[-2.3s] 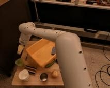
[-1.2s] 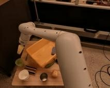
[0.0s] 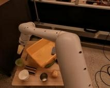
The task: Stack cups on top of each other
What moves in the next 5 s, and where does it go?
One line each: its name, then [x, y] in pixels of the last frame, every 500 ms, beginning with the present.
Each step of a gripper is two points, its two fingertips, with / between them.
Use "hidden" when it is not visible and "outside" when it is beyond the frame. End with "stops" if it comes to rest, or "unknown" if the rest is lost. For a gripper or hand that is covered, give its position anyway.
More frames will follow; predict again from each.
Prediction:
metal cup: [44, 77] [44, 77] [44, 77] [44, 77] [44, 77] [44, 77] [44, 77] [44, 77] [44, 77] [44, 76] [46, 74]
robot's right gripper: [18, 53]/[23, 44] [20, 53]/[26, 44] [29, 57]/[36, 48] [39, 62]/[47, 52] [38, 62]/[47, 52] [42, 67]/[50, 58] [43, 73]/[51, 64] [40, 76]/[48, 67] [42, 77]/[50, 67] [43, 76]/[48, 69] [46, 72]/[47, 71]

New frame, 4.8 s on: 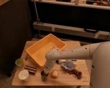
metal cup: [44, 76] [48, 72] [47, 64] [39, 58] [26, 54] [17, 53] [11, 54] [16, 56] [20, 58] [19, 59] [18, 59]
robot's right gripper: [45, 74]/[47, 70] [48, 69]/[49, 69] [51, 61]/[52, 60] [42, 55]/[42, 54] [27, 50]/[28, 50] [16, 48]/[16, 48] [11, 51]/[11, 50] [16, 52]/[17, 52] [20, 55]/[20, 55] [19, 56]/[20, 55] [18, 56]/[19, 56]

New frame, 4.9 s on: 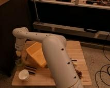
robot's right gripper: [19, 56]/[19, 56] [17, 58]/[20, 55] [14, 60]/[21, 53] [15, 60]/[22, 53] [16, 60]/[23, 52] [16, 60]/[23, 52] [14, 60]/[21, 52] [16, 60]/[23, 53] [17, 60]/[22, 55] [17, 61]/[22, 56] [18, 62]/[21, 59]

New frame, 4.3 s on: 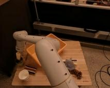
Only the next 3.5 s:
metal cup: [19, 61] [19, 61] [19, 61] [19, 63] [20, 67] [21, 72] [22, 73] [21, 73]
green plastic cup: [20, 62] [19, 63] [19, 63] [19, 64] [20, 69] [21, 74] [23, 75] [21, 75]
robot's right gripper: [17, 60]/[22, 55] [17, 62]/[21, 57] [20, 62]/[21, 61] [19, 61]/[19, 60] [16, 65]/[17, 64] [21, 71]/[21, 70] [24, 72]/[24, 71] [19, 75]/[23, 69]

